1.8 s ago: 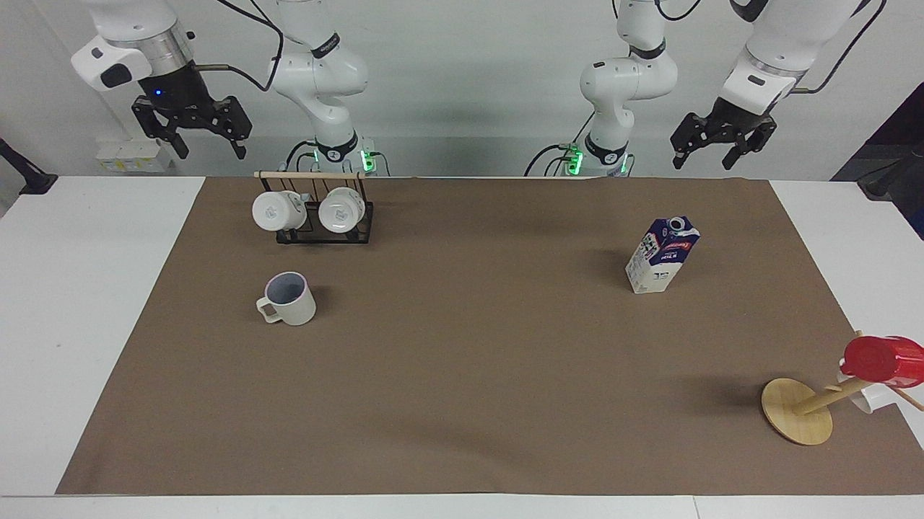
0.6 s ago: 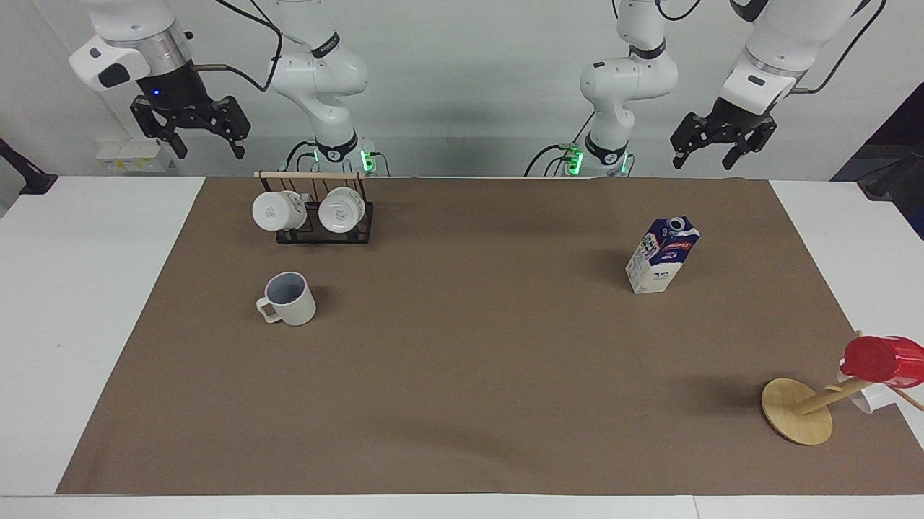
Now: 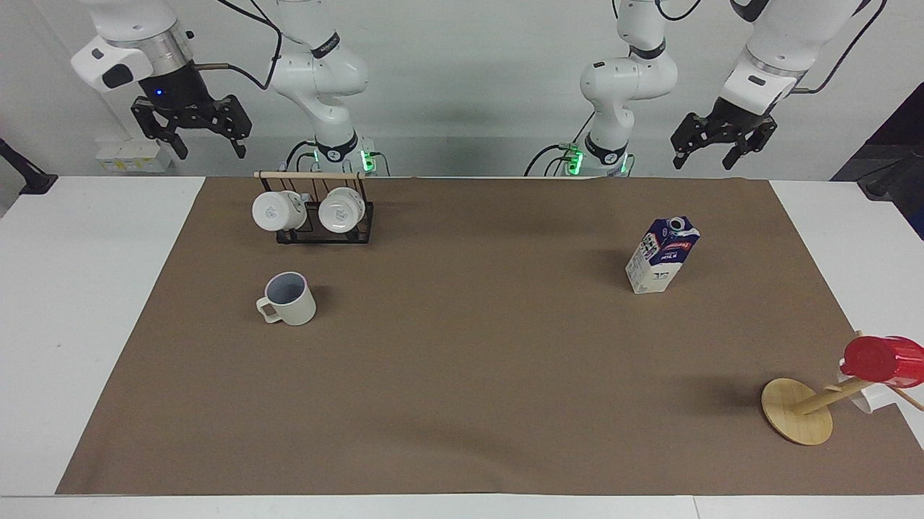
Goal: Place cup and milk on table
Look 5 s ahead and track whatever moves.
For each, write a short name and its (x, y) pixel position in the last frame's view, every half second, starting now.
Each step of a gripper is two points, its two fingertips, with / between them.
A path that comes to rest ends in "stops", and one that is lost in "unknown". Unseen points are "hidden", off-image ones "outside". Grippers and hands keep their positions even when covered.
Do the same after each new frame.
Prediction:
robot's left gripper: (680, 165)/(726, 165) (681, 165)/(726, 165) (684, 165)/(729, 165) (684, 165)/(729, 165) (680, 167)/(726, 166) (674, 187)/(718, 186) (666, 211)/(708, 210) (658, 232)/(698, 231) (656, 236)/(696, 236) (659, 238)/(690, 238) (663, 240)/(685, 240)
robot's right gripper: (185, 155)/(240, 155) (185, 155)/(240, 155) (187, 161)/(241, 160) (216, 200)/(269, 198) (254, 255)/(301, 254) (276, 286)/(320, 284) (283, 296)/(325, 293) (285, 299)/(326, 297) (295, 301)/(318, 300) (306, 303)/(308, 303) (306, 291)/(308, 291)

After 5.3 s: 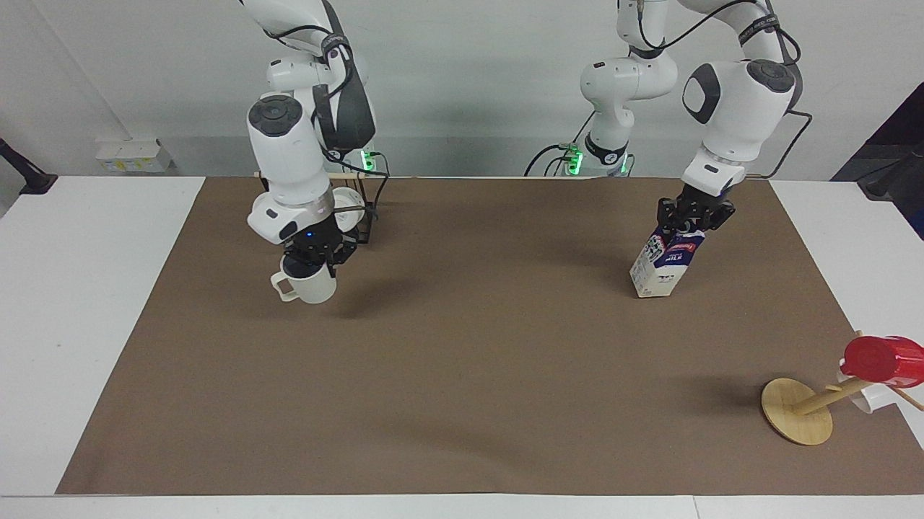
white mug with blue interior: (308, 280) (378, 274) (437, 272) (470, 282) stops
blue and white milk carton: (667, 258) (674, 261) (696, 254) (700, 248) (700, 247) (696, 245) (684, 239) (645, 231) (590, 225) (556, 236) (538, 254)
robot's left gripper: (668, 241)/(690, 241) (677, 241)/(700, 242) (699, 234)/(723, 234) (704, 226)/(728, 226) (703, 225)/(727, 225) (701, 224)/(724, 224) (690, 220)/(713, 219) (649, 211)/(672, 209) (585, 202)/(607, 199) (548, 216)/(570, 213) (533, 237)/(555, 235)
robot's right gripper: (327, 276)/(329, 276) (397, 270)/(399, 270) (456, 269)/(458, 269) (488, 280)/(490, 280) (492, 283)/(494, 283) (486, 285)/(492, 284) (471, 284)/(507, 277) (431, 252)/(475, 248) (367, 229)/(414, 228) (282, 209)/(331, 209) (231, 198)/(280, 198)

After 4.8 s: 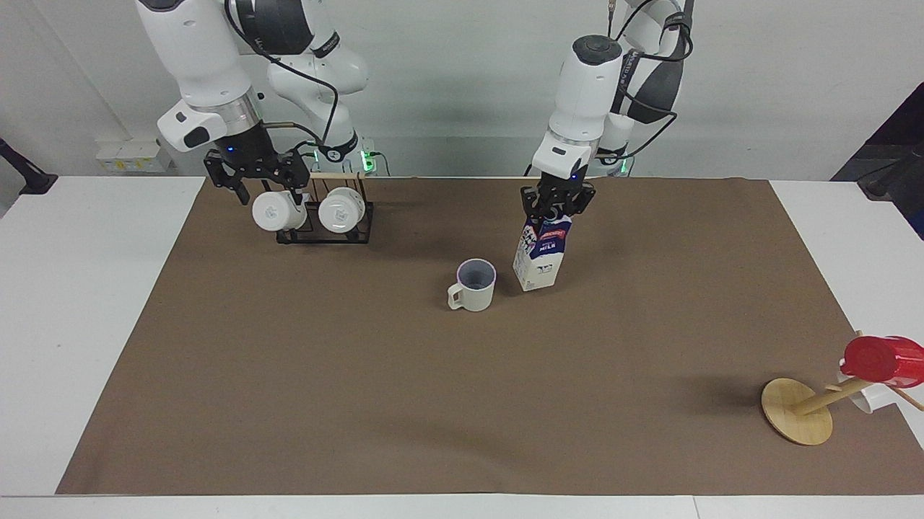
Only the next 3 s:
blue and white milk carton: (541, 251) (532, 259) stops
robot's left gripper: (538, 231)/(560, 229) (524, 244)/(546, 242) (518, 245)/(550, 241) (519, 236)/(559, 231) (592, 195)/(638, 189) (658, 178)/(707, 173) (680, 175)/(729, 171)
robot's right gripper: (249, 202)/(298, 202) (229, 196)/(279, 196) (198, 176)/(250, 179) (180, 164)/(233, 167) (183, 166)/(237, 167) stops

